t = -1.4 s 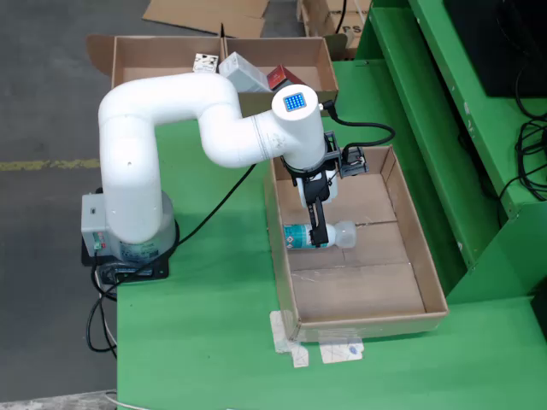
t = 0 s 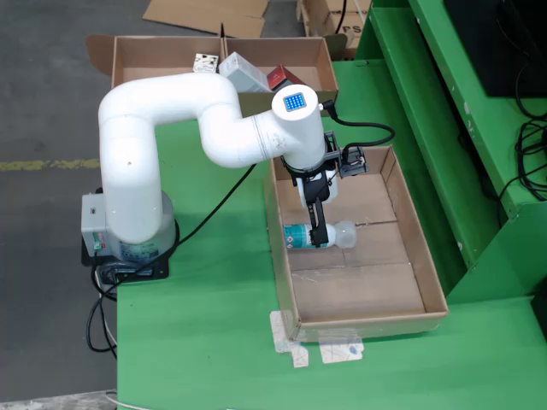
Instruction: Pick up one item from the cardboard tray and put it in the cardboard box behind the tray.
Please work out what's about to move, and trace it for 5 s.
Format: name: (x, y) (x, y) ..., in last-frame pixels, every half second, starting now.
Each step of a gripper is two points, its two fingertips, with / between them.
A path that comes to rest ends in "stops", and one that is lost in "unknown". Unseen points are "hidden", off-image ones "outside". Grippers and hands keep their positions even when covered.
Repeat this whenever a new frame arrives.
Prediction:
black two-finger gripper: (318, 247)/(317, 242) (318, 247)/(317, 242) (318, 247)/(317, 242) (318, 247)/(317, 242) (318, 247)/(317, 242) (318, 244)/(317, 240) (325, 229)/(323, 225) (328, 206)/(326, 202) (330, 202)/(328, 198) (343, 214)/(341, 210) (364, 227)/(362, 223)

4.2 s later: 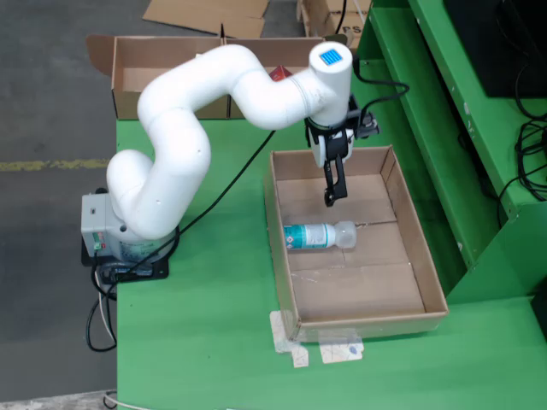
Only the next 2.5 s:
black two-finger gripper: (330, 206)/(328, 202) (351, 219)/(349, 215) (372, 233)/(370, 229) (390, 234)/(388, 229) (395, 216)/(393, 212) (389, 221)/(387, 217)

